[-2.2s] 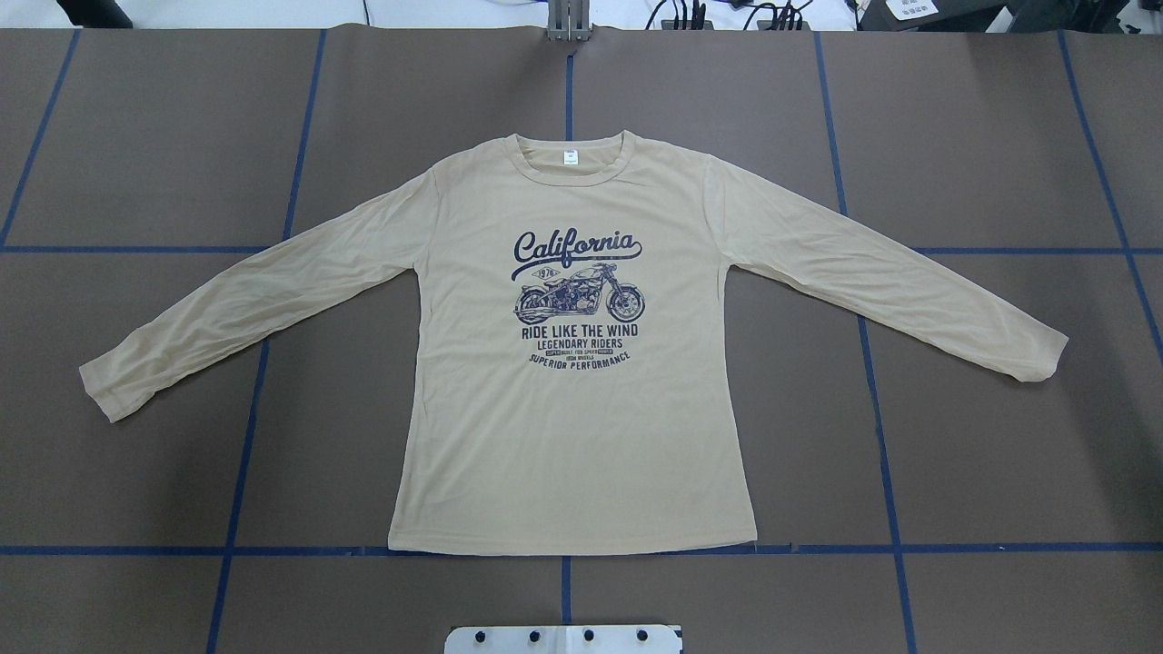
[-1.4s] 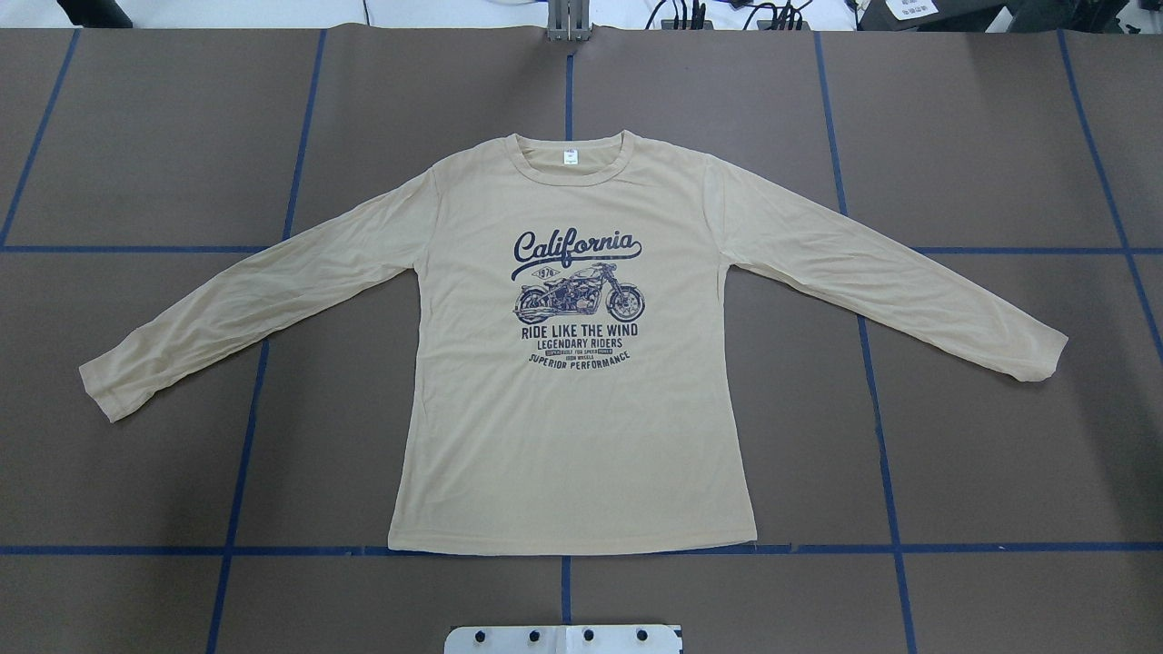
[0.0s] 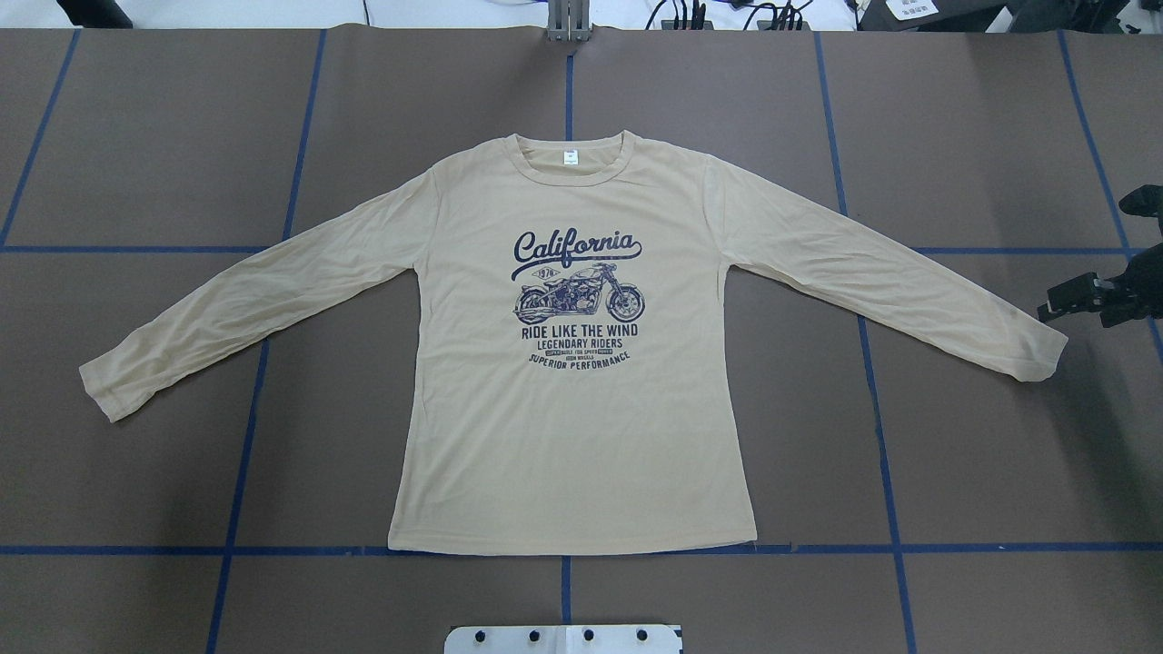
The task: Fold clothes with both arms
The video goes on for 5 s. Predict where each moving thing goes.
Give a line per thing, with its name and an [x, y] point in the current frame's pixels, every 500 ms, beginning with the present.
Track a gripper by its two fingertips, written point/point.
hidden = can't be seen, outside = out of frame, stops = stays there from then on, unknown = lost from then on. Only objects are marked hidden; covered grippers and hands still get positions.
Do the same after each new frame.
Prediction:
beige long-sleeve printed shirt: [571, 342] [571, 342] [571, 342] [571, 342] [571, 342] [565, 340] [551, 340] [538, 341] stops
robot's right gripper: [1043, 317]/[1102, 322] [1033, 323]/[1087, 327] [1039, 331]/[1086, 334] [1046, 336]/[1076, 338] [1054, 339]/[1055, 339] [993, 284]/[993, 284] [778, 190]/[778, 191] [568, 142]/[569, 142] [448, 173]/[449, 173] [420, 191]/[422, 191] [399, 170]/[415, 180]

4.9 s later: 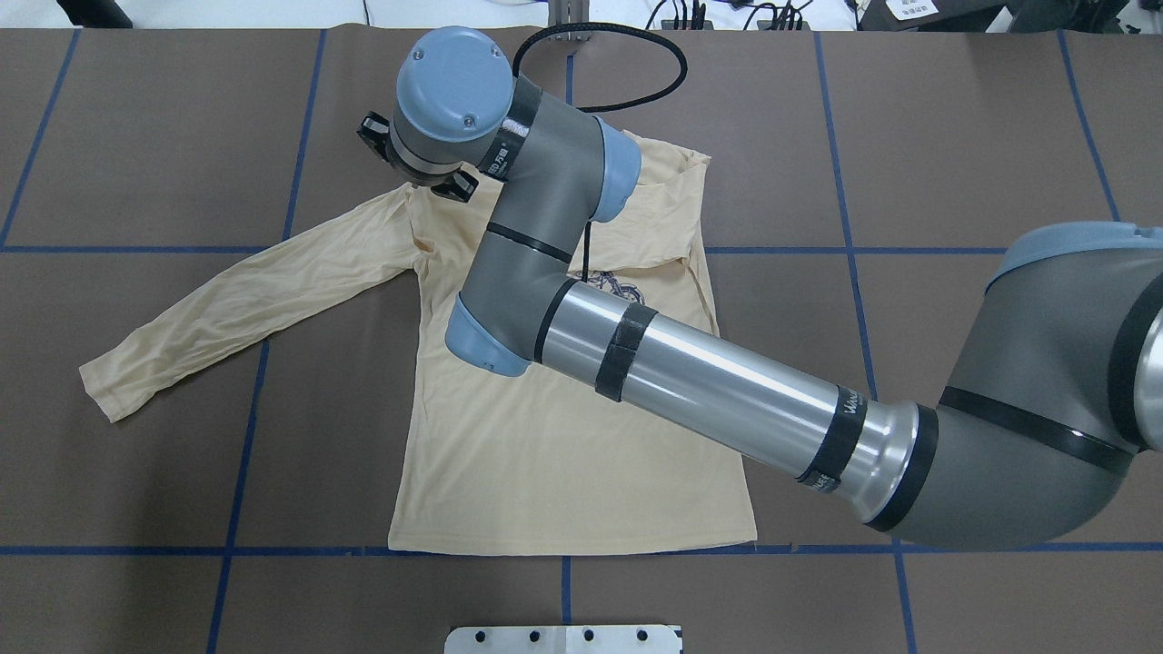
robot's left gripper: outside outside outside [20, 348]/[69, 359] [57, 358]/[97, 367] [79, 350]/[110, 357] [79, 355]/[104, 361] [80, 359]/[100, 363] [76, 366]/[92, 369] [85, 368]/[87, 368] [104, 356]/[104, 356]
robot's right gripper: [405, 174]/[414, 180] [372, 144]/[419, 177] [513, 154]/[572, 198] [671, 177]/[729, 212] [694, 183]/[751, 215] [694, 182]/[751, 214] [691, 182]/[749, 214] [690, 183]/[748, 215] [690, 183]/[748, 215] [689, 184]/[747, 215] [702, 182]/[759, 214]

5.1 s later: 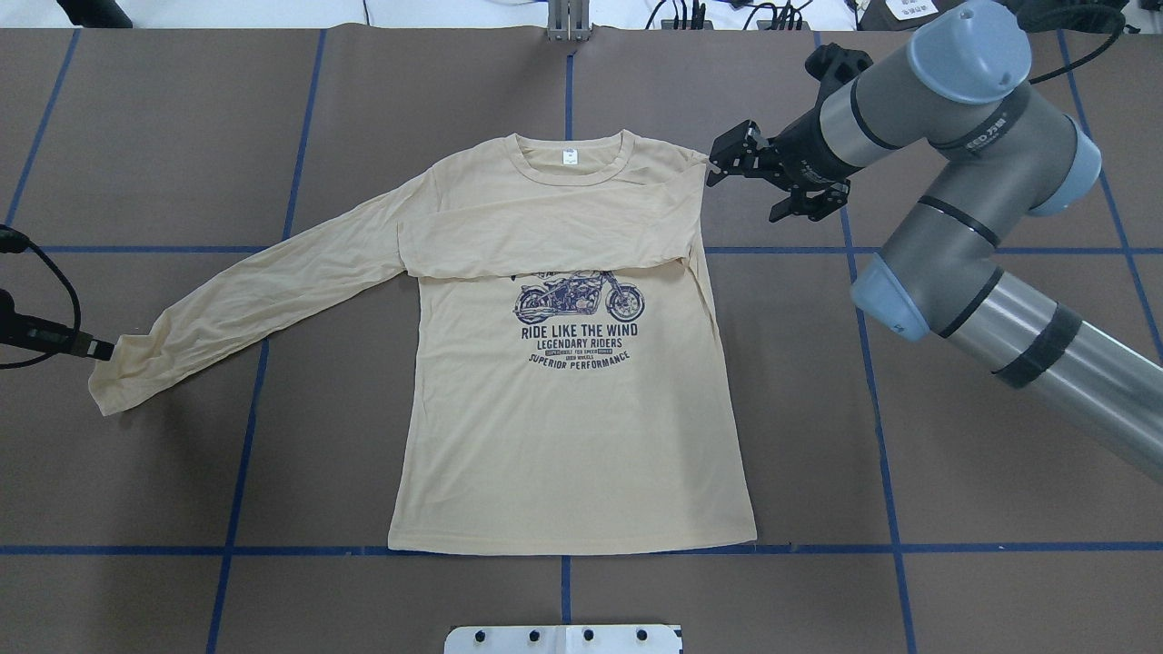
beige long-sleeve printed shirt: [534, 345] [548, 344] [561, 344] stops
robot's left gripper: [111, 353]/[111, 353] [223, 276]/[223, 276] [470, 175]/[470, 174] [629, 136]/[630, 135] [682, 119]/[683, 119] [713, 153]/[714, 153] [719, 184]/[741, 169] [661, 235]/[707, 204] [545, 287]/[593, 262] [434, 308]/[480, 295] [420, 312]/[466, 300]
robot's right gripper: [711, 182]/[769, 215] [822, 192]/[878, 221] [929, 219]/[986, 241] [995, 226]/[1053, 243] [1003, 229]/[1061, 245] [1005, 233]/[1063, 249] [1005, 234]/[1063, 251] [955, 235]/[1011, 262] [838, 322]/[891, 364] [775, 439]/[823, 484] [742, 471]/[793, 517]

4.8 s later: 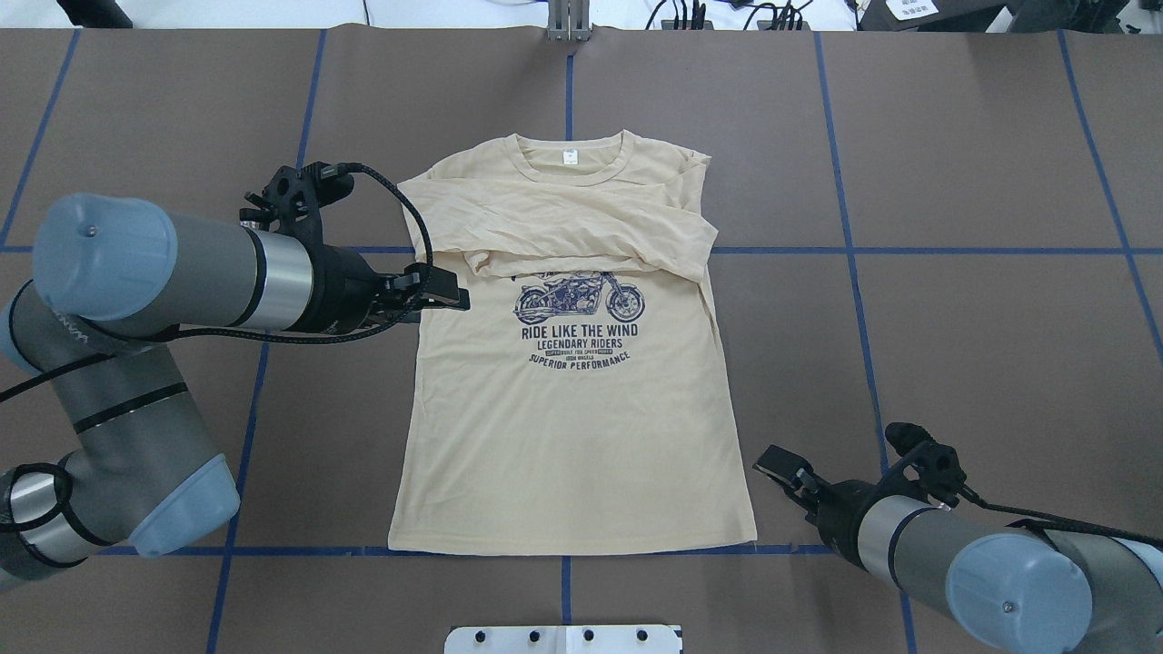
robot's right gripper: [760, 464]/[808, 510] [710, 479]/[764, 524] [711, 494]/[765, 538] [715, 502]/[764, 542] [722, 508]/[756, 536] [732, 516]/[743, 525] [733, 517]/[740, 524] [731, 519]/[742, 529] [734, 522]/[745, 532] [736, 523]/[746, 531] [740, 531]/[741, 532]

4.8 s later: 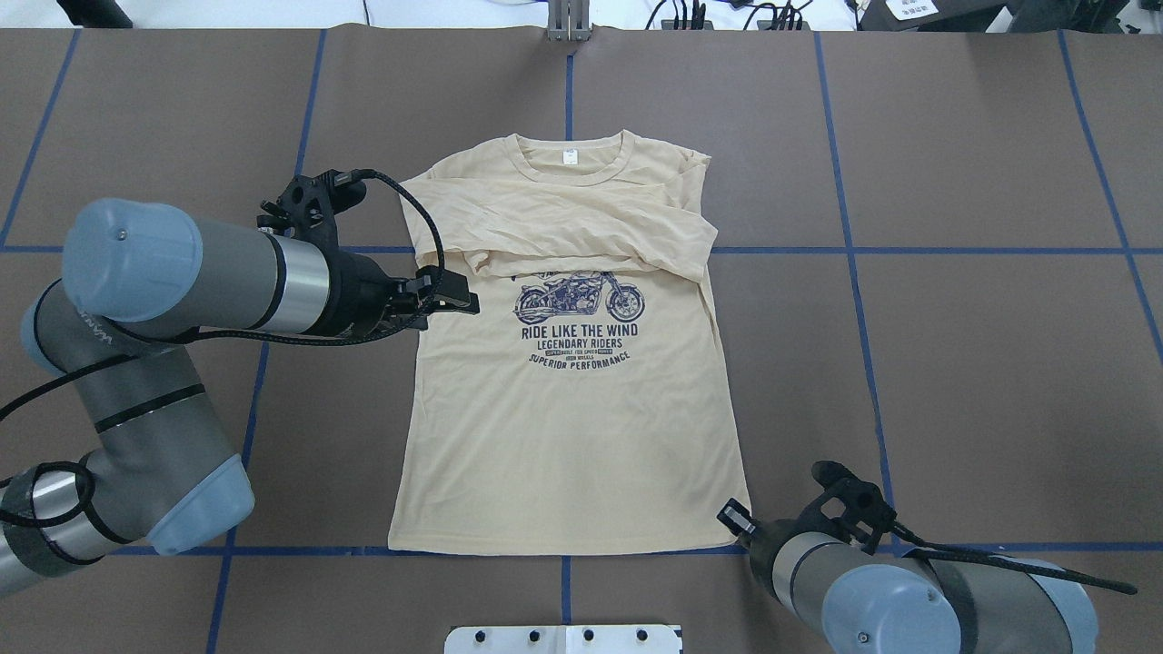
robot's left gripper: [429, 319]/[476, 304] [418, 314]/[462, 300] [401, 359]/[461, 344] [377, 422]/[439, 408] [384, 440]/[423, 430] [381, 467]/[414, 458] [376, 501]/[409, 490] [379, 522]/[411, 512] [378, 529]/[410, 519] [377, 536]/[410, 526] [379, 540]/[409, 532]
robot's right gripper: [740, 528]/[743, 531] [742, 536]/[743, 537] [746, 554]/[747, 554] stops

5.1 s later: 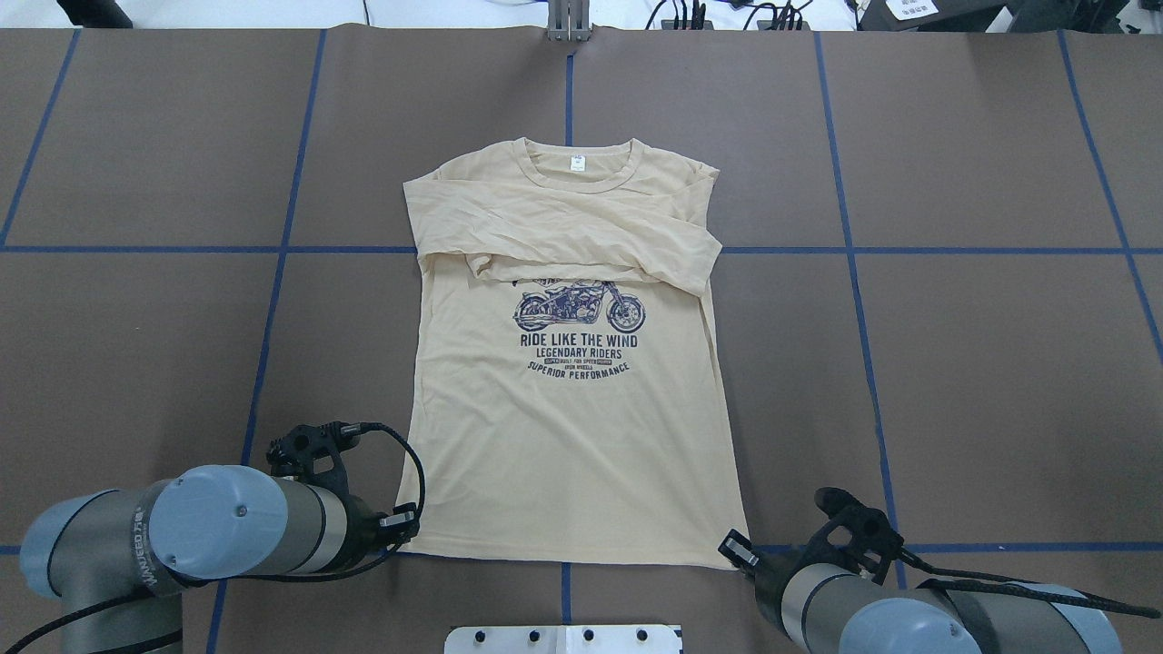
beige long-sleeve printed shirt: [571, 354] [571, 354] [571, 354] [571, 354] [571, 355] [570, 358] [569, 332] [569, 293] [569, 274] [569, 255] [568, 247]
robot's left gripper: [380, 541]/[408, 532] [381, 543]/[406, 536] [383, 544]/[404, 538] [386, 545]/[404, 540] [395, 543]/[396, 543] [388, 552]/[389, 552] [380, 456]/[381, 455] [393, 300]/[394, 300] [383, 215]/[384, 214] [400, 174]/[401, 173] [408, 165]/[409, 164]
robot's right gripper: [741, 559]/[742, 560] [739, 560]/[741, 561] [739, 560]/[741, 561] [740, 560]/[741, 560] [741, 559]/[742, 560] [738, 553]/[739, 554] [748, 470]/[749, 471] [737, 314]/[738, 315] [744, 201]/[745, 202] [725, 173]/[726, 174] [719, 183]/[720, 184]

